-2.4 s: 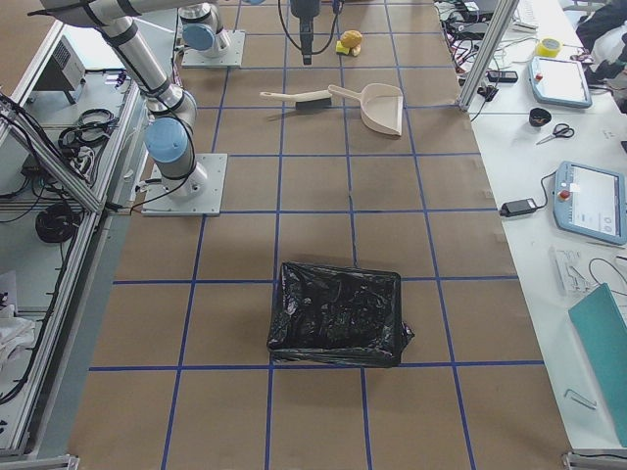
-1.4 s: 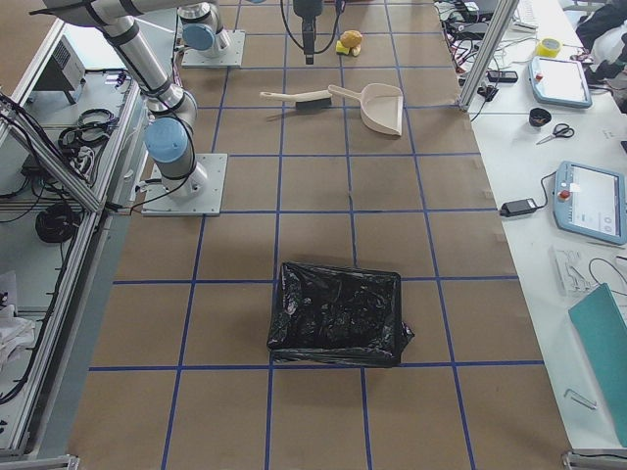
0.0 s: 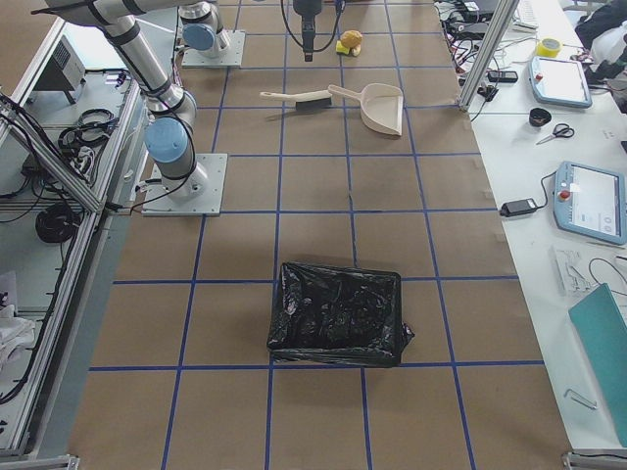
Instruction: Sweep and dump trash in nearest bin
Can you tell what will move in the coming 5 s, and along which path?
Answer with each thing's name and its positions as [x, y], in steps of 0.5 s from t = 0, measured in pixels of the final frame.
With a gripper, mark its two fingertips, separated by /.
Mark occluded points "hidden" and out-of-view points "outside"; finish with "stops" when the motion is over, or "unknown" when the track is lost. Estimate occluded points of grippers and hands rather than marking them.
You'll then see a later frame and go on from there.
beige dustpan: [378, 106] [378, 106] [378, 106] [378, 106] [378, 106] [378, 106] [378, 106] [378, 108] [381, 104] [393, 74] [405, 43]
robot's left gripper: outside outside/[344, 2] [356, 18]/[355, 29] [358, 50]/[356, 61] [353, 68]/[351, 81] [347, 81]/[343, 94] [344, 89]/[340, 101] [341, 95]/[337, 104] [341, 95]/[338, 100] [359, 63]/[356, 67] [369, 17]/[366, 21]
robot's right gripper: [310, 41]/[309, 61] [313, 36]/[315, 57] [319, 28]/[321, 50] [315, 5]/[317, 26] outside/[287, 20] [288, 5]/[289, 25] [306, 8]/[308, 29] [294, 27]/[296, 47] [258, 55]/[257, 74] [250, 64]/[246, 80] [270, 69]/[269, 85]

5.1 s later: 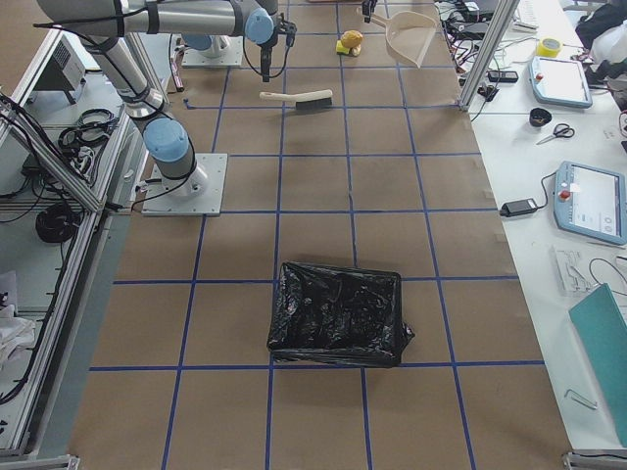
beige dustpan: [408, 35] [388, 5] [367, 1] [350, 2] [349, 8] [348, 14] [347, 18] stops
beige hand brush with dark bristles: [304, 99] [304, 99] [304, 99] [304, 99] [304, 99] [304, 99] [308, 95] [317, 88] [321, 76] [323, 63] [325, 53]
robot's left gripper: [370, 7]/[366, 12] outside outside outside outside outside [350, 1]/[343, 0] stops
robot's right gripper: [274, 72]/[274, 87] [272, 83]/[275, 98] [271, 85]/[275, 100] [270, 85]/[274, 100] [270, 91]/[274, 105] [270, 93]/[274, 106] [272, 98]/[272, 102] [283, 85]/[282, 89] [296, 64]/[293, 68] [307, 48]/[304, 51] [304, 40]/[300, 43]

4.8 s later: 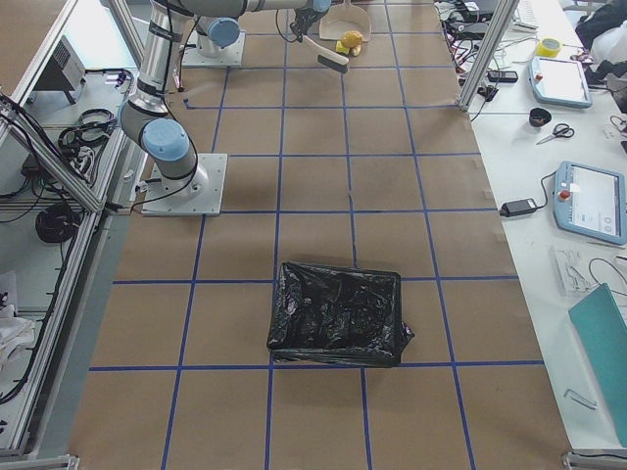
beige hand brush with dark bristles: [325, 54] [325, 50] [324, 46] [328, 41] [326, 33] [323, 24] [323, 17] [327, 13] [336, 22] [340, 32] [335, 34]
yellow sponge: [343, 48] [343, 47] [343, 46] hidden hidden hidden [351, 22] stops
round orange bread roll: [351, 39] [351, 39] [351, 39] [351, 37] [349, 36] [348, 34] [343, 36] [335, 41] stops
robot's right gripper: [304, 42]/[300, 45] [304, 37]/[300, 39] [304, 33]/[301, 36] [303, 33]/[300, 36] [302, 33]/[302, 37] [298, 29]/[299, 34] [293, 18]/[294, 23] [295, 7]/[295, 12] [313, 14]/[311, 18] [315, 21]/[312, 24] [315, 31]/[310, 33]

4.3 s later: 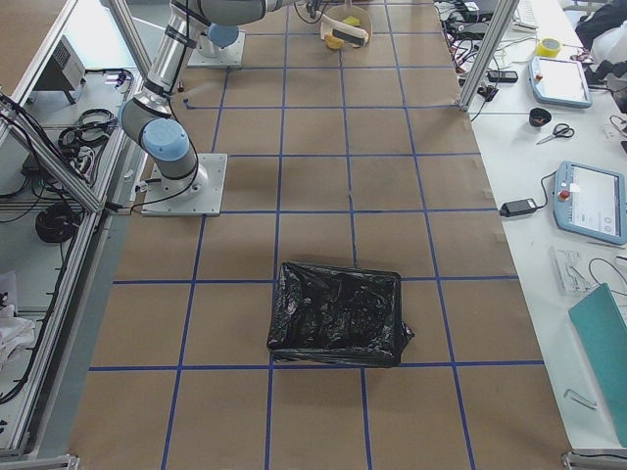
beige dustpan: [346, 23] [346, 23] [346, 23] [346, 23] [346, 23] [346, 23] [346, 23] [346, 22] [348, 13] [349, 4] hidden
beige hand brush with dark bristles: [342, 30] [337, 33] [333, 36] [330, 37] [332, 34] [334, 30] [339, 31] [345, 34] [329, 57] [314, 80] [306, 91]
round orange bread roll: [334, 41] [335, 39] [337, 38] [338, 35] [338, 31] [337, 27] [338, 24] [339, 23] hidden hidden hidden
small tan croissant: [361, 38] [361, 38] [361, 37] [361, 36] [361, 31] [361, 27] [359, 25] [358, 23] hidden hidden hidden
robot's left gripper: [351, 4]/[344, 2] [351, 4]/[344, 3] [351, 4]/[344, 2] [350, 4]/[344, 2] [350, 4]/[344, 2] [350, 4]/[344, 2] [350, 4]/[344, 3] [350, 4]/[344, 3] [353, 3]/[346, 2] outside outside
robot's right gripper: [316, 18]/[313, 22] [315, 28]/[311, 30] [312, 28]/[307, 31] [307, 28]/[305, 32] [308, 28]/[307, 32] [308, 28]/[308, 33] [312, 27]/[312, 32] [322, 35]/[321, 40] [311, 55]/[311, 59] [283, 79]/[283, 83] [272, 87]/[272, 91]

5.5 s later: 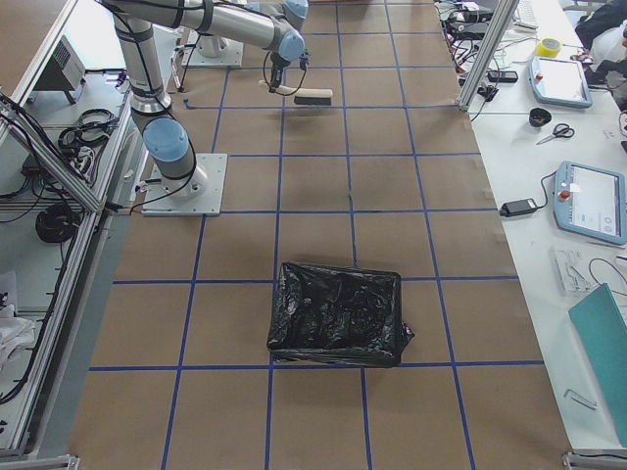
robot's right gripper: [271, 90]/[270, 94] [271, 90]/[270, 94] [272, 91]/[271, 95] [273, 92]/[272, 96] [274, 94]/[273, 98] [276, 92]/[275, 99] [280, 91]/[278, 102] [296, 77]/[295, 90] [304, 36]/[304, 52] [312, 13]/[313, 30] [324, 27]/[329, 45]

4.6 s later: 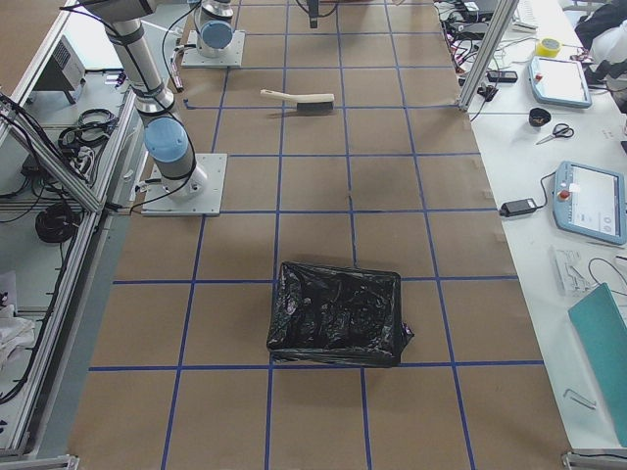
beige dustpan: hidden hidden hidden [390, 73] [384, 83] [379, 93] [378, 97] [378, 100] stops
robot's left gripper: outside [382, 1]/[378, 5] [365, 39]/[363, 44] [349, 63]/[348, 67] [342, 75]/[341, 80] [339, 82]/[338, 86] [339, 86]/[338, 91] [339, 91]/[339, 95] [338, 93]/[337, 98] [337, 93]/[337, 99] [340, 77]/[341, 90]
robot's right gripper: [314, 14]/[316, 31] [325, 29]/[330, 47] [327, 40]/[335, 58] stops

